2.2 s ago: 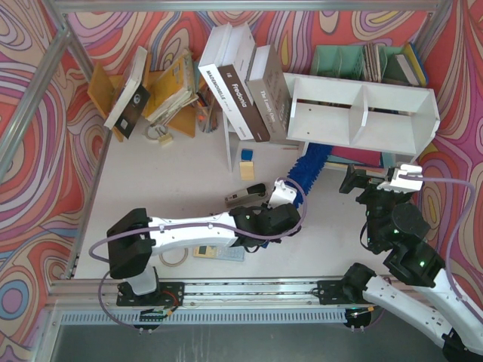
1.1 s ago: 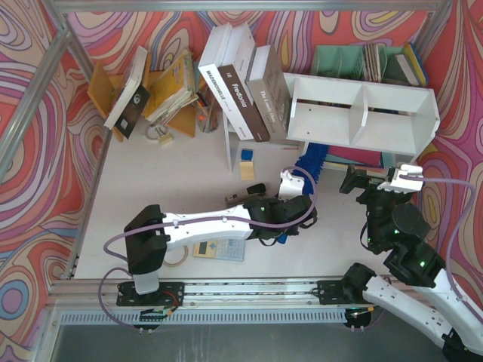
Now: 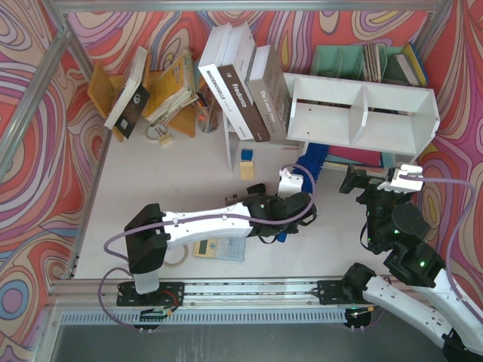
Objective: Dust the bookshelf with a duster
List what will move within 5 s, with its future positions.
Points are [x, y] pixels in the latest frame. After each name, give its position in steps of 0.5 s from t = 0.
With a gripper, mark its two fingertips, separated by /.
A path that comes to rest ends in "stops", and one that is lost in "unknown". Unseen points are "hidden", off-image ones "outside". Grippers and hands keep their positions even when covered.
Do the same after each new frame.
blue fluffy duster: [312, 164] [310, 164] [310, 164] [308, 169] [305, 182] [309, 199] [317, 213] [319, 216] [314, 215] [303, 205] [293, 195]
robot's left gripper: [288, 220]/[295, 222] [287, 216]/[294, 219] [283, 217]/[291, 219] [280, 218]/[287, 221] [263, 227]/[270, 232] [263, 241]/[268, 247] [267, 249]/[272, 255] [268, 245]/[272, 251] [271, 248]/[276, 255] [266, 231]/[272, 236] [250, 236]/[256, 240]

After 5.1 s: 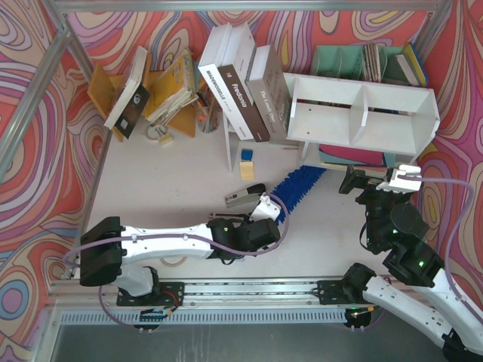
blue fluffy duster: [290, 192] [315, 194] [318, 200] [304, 196] [308, 194] [324, 199] [334, 208] [333, 210] [332, 207] [334, 203] [336, 201]
robot's left gripper: [251, 236]/[257, 240] [275, 230]/[280, 235] [291, 236]/[296, 241] [258, 234]/[264, 239] [265, 231]/[271, 236] [294, 231]/[299, 237] [288, 239]/[292, 245] [288, 232]/[293, 238] [283, 240]/[288, 245] [293, 229]/[298, 234] [293, 233]/[297, 238]

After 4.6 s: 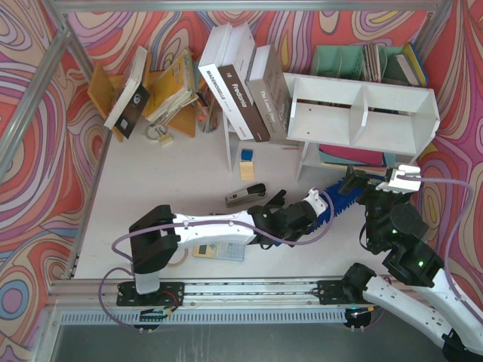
blue fluffy duster: [334, 201] [337, 200] [339, 199] [339, 198] [330, 196] [314, 194] [295, 197] [288, 200] [290, 203] [291, 205] [285, 199]
robot's left gripper: [294, 229]/[299, 234] [293, 232]/[298, 238] [297, 226]/[302, 231] [298, 231]/[303, 236] [297, 224]/[302, 229] [270, 230]/[276, 235] [255, 241]/[262, 245] [254, 247]/[261, 251] [250, 243]/[257, 248] [253, 253]/[259, 258] [251, 238]/[257, 243]

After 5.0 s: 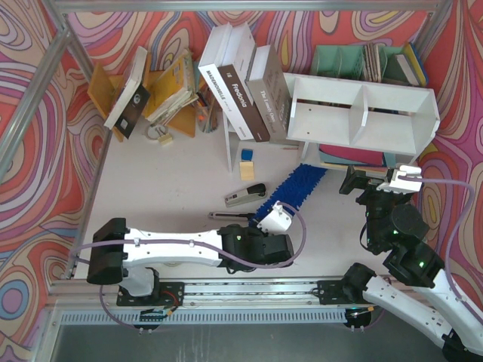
blue fluffy duster: [285, 198] [284, 204] [272, 203] [261, 204] [256, 212] [249, 211] [233, 191] [234, 176] [264, 170] [267, 167] [261, 167]
robot's left gripper: [251, 238]/[257, 243] [243, 247]/[249, 252] [237, 249]/[243, 255] [211, 244]/[217, 250] [207, 260]/[212, 266] [211, 254]/[217, 259] [193, 238]/[200, 242] [205, 222]/[213, 224] [245, 211]/[252, 214] [249, 211]/[256, 214] [200, 215]/[208, 217]

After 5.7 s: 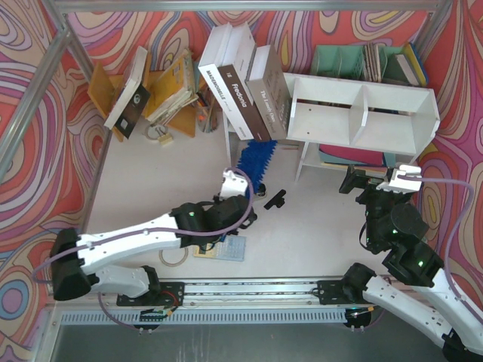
blue fluffy duster: [252, 167] [260, 167] [269, 167] [242, 169] [229, 172] [230, 171] [232, 170] [232, 169] [231, 170] [231, 173] [230, 169]
robot's left gripper: [229, 217]/[237, 219] [255, 216]/[263, 219] [251, 212]/[258, 215] [221, 212]/[229, 214] [216, 222]/[223, 223] [221, 225]/[228, 226] [219, 203]/[226, 204] [219, 225]/[226, 226] [217, 211]/[224, 212] [218, 227]/[225, 227] [218, 212]/[225, 212]

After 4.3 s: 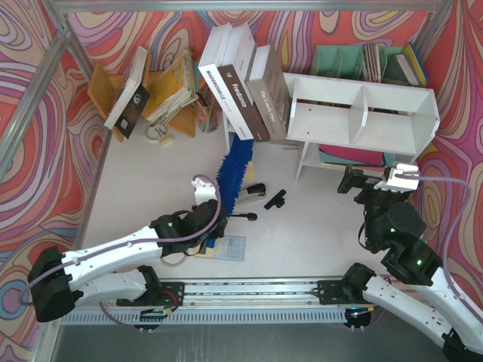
blue fluffy duster: [231, 174] [230, 170] [233, 171] [230, 170] [230, 172] [231, 173] [226, 172] [247, 169] [277, 166] [286, 169] [286, 173]
robot's left gripper: [218, 223]/[225, 224] [218, 217]/[225, 217] [221, 220]/[228, 221] [219, 221]/[226, 221] [216, 214]/[223, 215] [220, 227]/[227, 227] [212, 210]/[219, 211] [235, 212]/[242, 212] [272, 216]/[279, 217] [271, 221]/[278, 222] [265, 235]/[272, 237]

